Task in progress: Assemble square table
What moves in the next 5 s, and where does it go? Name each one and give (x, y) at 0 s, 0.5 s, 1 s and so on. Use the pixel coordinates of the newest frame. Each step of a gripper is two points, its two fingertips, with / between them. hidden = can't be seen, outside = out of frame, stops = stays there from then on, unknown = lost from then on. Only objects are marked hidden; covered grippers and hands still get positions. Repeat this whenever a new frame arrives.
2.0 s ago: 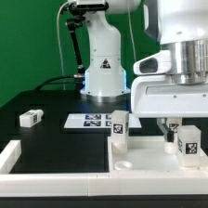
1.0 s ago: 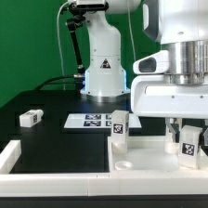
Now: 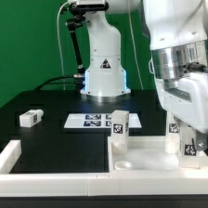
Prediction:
gripper: (187, 140)/(200, 147) (175, 142)/(206, 147) (175, 143)/outside (184, 143)/(200, 146) (189, 142)/(194, 148) (184, 141)/(201, 149) (175, 142)/outside (175, 144)/outside (182, 144)/(199, 145) (185, 142)/(196, 147) (188, 142)/(195, 148)

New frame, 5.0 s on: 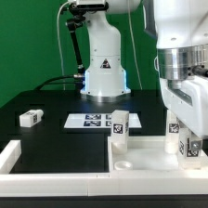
gripper: (188, 142)/(195, 148) (191, 142)/(190, 148) (190, 140)/(188, 150) (169, 111)/(171, 121) (170, 114)/(172, 124) (138, 100)/(145, 107) (128, 102)/(145, 106) (87, 107)/(113, 107) (64, 111)/(93, 110) (34, 109)/(59, 109) (28, 110)/(52, 109)

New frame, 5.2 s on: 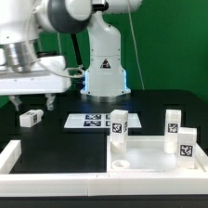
white table leg with tags: (31, 118) (31, 118) (31, 118) (31, 118) (31, 118) (31, 118) (33, 112) (36, 101) (50, 96) (68, 93) (88, 92)
gripper: (22, 111)/(45, 111) (10, 113)/(29, 113) (14, 115)/(33, 115) (21, 116)/(38, 116) (25, 117)/(36, 117) (27, 117)/(34, 117) (30, 105)/(38, 104) (32, 97)/(41, 96) (56, 92)/(68, 91) (50, 94)/(62, 94) (96, 87)/(111, 87)

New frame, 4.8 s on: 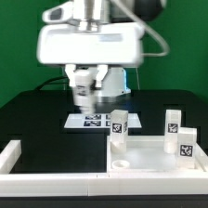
white table leg with tags: (84, 91) (95, 93) (112, 104) (125, 122) (126, 128) (127, 133) (126, 137) (120, 138) (122, 143) (120, 144) (118, 144)
gripper: (81, 90)/(96, 90) (93, 90)/(108, 91) (107, 100)/(123, 102) (120, 117)/(136, 119) (118, 117)/(134, 118) (121, 130)/(138, 132) (122, 133)/(138, 134) (114, 133)/(131, 135) (116, 140)/(133, 142) (116, 141)/(136, 144) (108, 140)/(144, 145)

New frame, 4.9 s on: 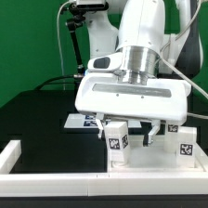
white table leg with tags: (118, 144) (118, 144) (118, 144) (118, 144) (118, 144) (118, 144) (117, 144) (119, 144) (122, 145) stops
gripper: (108, 140)/(144, 145) (107, 140)/(144, 145) (106, 139)/(143, 144) (96, 122)/(135, 121) (99, 127)/(138, 126) (99, 135)/(134, 134) (106, 135)/(125, 135) (114, 135)/(126, 138) (121, 135)/(122, 139) (120, 135)/(140, 142) (108, 138)/(142, 140)

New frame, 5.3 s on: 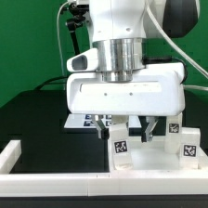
gripper: (108, 140)/(143, 141) (118, 140)/(132, 142) (132, 141)/(136, 145) (134, 140)/(136, 148) (115, 142)/(140, 146) (105, 142)/(143, 142) (116, 142)/(131, 143) (119, 141)/(124, 145) (117, 139)/(124, 148) (105, 141)/(134, 148) (107, 142)/(138, 145)

